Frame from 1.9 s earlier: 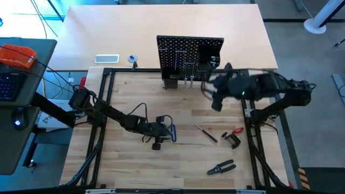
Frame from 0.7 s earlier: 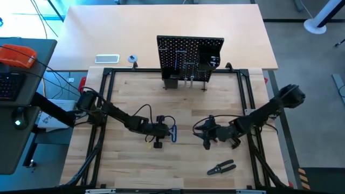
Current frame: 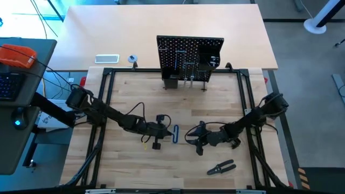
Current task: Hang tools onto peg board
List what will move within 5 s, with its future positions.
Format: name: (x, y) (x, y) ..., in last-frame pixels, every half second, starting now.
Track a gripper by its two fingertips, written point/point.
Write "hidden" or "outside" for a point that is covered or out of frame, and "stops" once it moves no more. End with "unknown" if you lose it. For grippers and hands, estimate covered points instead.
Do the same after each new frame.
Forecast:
black and red screwdriver: (207, 134) (207, 134) (207, 134) (207, 134) (206, 134) (203, 135) (201, 138) (195, 140) (189, 142) (186, 141) (187, 141)
robot's left gripper: (171, 134)/(171, 134) (170, 120)/(170, 120) (166, 118)/(166, 118) (167, 125)/(168, 129) (169, 129)/(169, 131) (169, 128)/(169, 128) stops
robot's right gripper: (186, 141)/(187, 136) (186, 139)/(187, 134) (186, 139)/(187, 134) (185, 136)/(187, 132) (184, 132)/(186, 127) (181, 134)/(183, 130) (177, 136)/(179, 132) (177, 135)/(178, 131) (176, 133)/(178, 129) (176, 134)/(178, 130) (175, 132)/(178, 127)

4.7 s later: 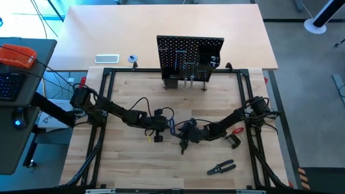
black and red screwdriver: (185, 141) (187, 141) (189, 142) (191, 142) (194, 141) (196, 141) stops
robot's right gripper: (175, 134)/(177, 129) (175, 131)/(178, 126) (175, 130)/(178, 126) (174, 126)/(178, 123) (175, 129)/(178, 126) (175, 129)/(179, 126) (175, 129)/(179, 126) (175, 129)/(179, 126) (175, 129)/(179, 126) (172, 126)/(175, 123) (173, 126)/(176, 123)

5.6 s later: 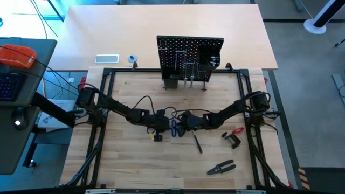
blue T-handle hex key: (165, 129) (165, 127) (166, 126) (166, 126) (165, 126) (166, 127) (167, 126) (168, 125) (169, 124) (171, 121) (174, 115)
robot's left gripper: (168, 128)/(168, 129) (169, 126)/(169, 126) (172, 126)/(172, 126) (171, 125)/(171, 125) (170, 121)/(170, 126) (166, 123)/(164, 129) (169, 124)/(168, 130) (170, 126)/(169, 129) (170, 126)/(169, 128) (170, 126)/(170, 126) (173, 122)/(173, 122)
robot's right gripper: (174, 128)/(177, 126) (174, 128)/(178, 126) (171, 127)/(175, 124) (172, 124)/(173, 123) (170, 126)/(171, 126) (171, 130)/(171, 130) (173, 127)/(173, 126) (175, 125)/(175, 125) (175, 126)/(175, 125) (175, 125)/(175, 124) (182, 119)/(184, 113)

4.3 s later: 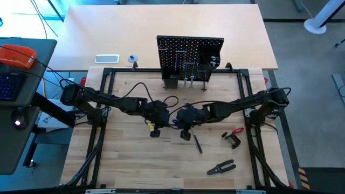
blue T-handle hex key: (170, 123) (173, 117) (176, 111) (177, 110) (177, 110) (177, 110) (177, 109) (182, 97) (186, 76) (185, 49) (176, 34)
robot's left gripper: (170, 126)/(170, 126) (171, 124)/(171, 124) (176, 112)/(176, 112) (177, 111)/(177, 111) (177, 113)/(177, 113) (177, 112)/(177, 112) (177, 113)/(177, 113) (176, 106)/(176, 114) (171, 83)/(173, 93) (170, 97)/(170, 105) (166, 106)/(166, 114)
robot's right gripper: (175, 125)/(175, 125) (178, 122)/(179, 118) (186, 115)/(188, 107) (183, 112)/(185, 104) (178, 111)/(180, 104) (178, 110)/(179, 105) (177, 108)/(177, 107) (179, 102)/(179, 101) (187, 74)/(188, 73) (184, 51)/(185, 51) (177, 32)/(177, 31)

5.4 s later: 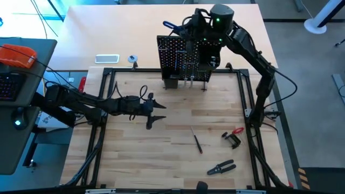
blue T-handle hex key: (172, 30) (172, 32) (169, 37) (166, 45) (164, 49) stops
black and red screwdriver: (197, 141) (197, 141) (197, 141) (197, 141) (197, 141) (197, 141) (197, 141) (197, 141) (195, 141) (191, 142) (188, 143)
robot's left gripper: (166, 109)/(166, 117) (166, 109)/(166, 117) (166, 109)/(166, 117) (166, 109)/(166, 117) (166, 109)/(166, 117) (166, 112)/(165, 120) (174, 125)/(172, 133) (184, 134)/(182, 142) stops
robot's right gripper: (173, 32)/(173, 31) (173, 33)/(174, 32) (169, 37)/(169, 36) (166, 39)/(167, 37) (166, 41)/(166, 38) (181, 59)/(182, 55) (202, 109)/(202, 105) (205, 140)/(206, 137) (200, 148)/(202, 146) (197, 150)/(199, 148) (199, 149)/(199, 148)

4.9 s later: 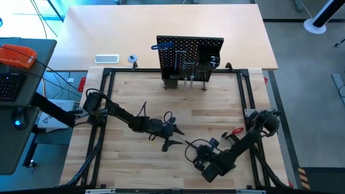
black and red screwdriver: (188, 143) (186, 142) (184, 141) (183, 139) (183, 138) (187, 135) (187, 135) (187, 136) (186, 138) (186, 135) (187, 123)
robot's left gripper: (185, 135)/(183, 143) (184, 137)/(182, 145) (186, 137)/(183, 145) (185, 137)/(184, 141) (184, 139)/(184, 139) (189, 135)/(189, 136) (193, 136)/(193, 136) (194, 138)/(194, 139) (193, 142)/(193, 142) (193, 141)/(193, 142) (182, 113)/(182, 121)
robot's right gripper: (198, 149)/(199, 148) (196, 145)/(197, 143) (191, 143)/(192, 142) (189, 142)/(190, 141) (190, 142)/(191, 138) (200, 138)/(205, 130) (204, 138)/(209, 130) (198, 142)/(203, 133) (189, 144)/(191, 137) (187, 141)/(188, 139) (190, 126)/(191, 124)

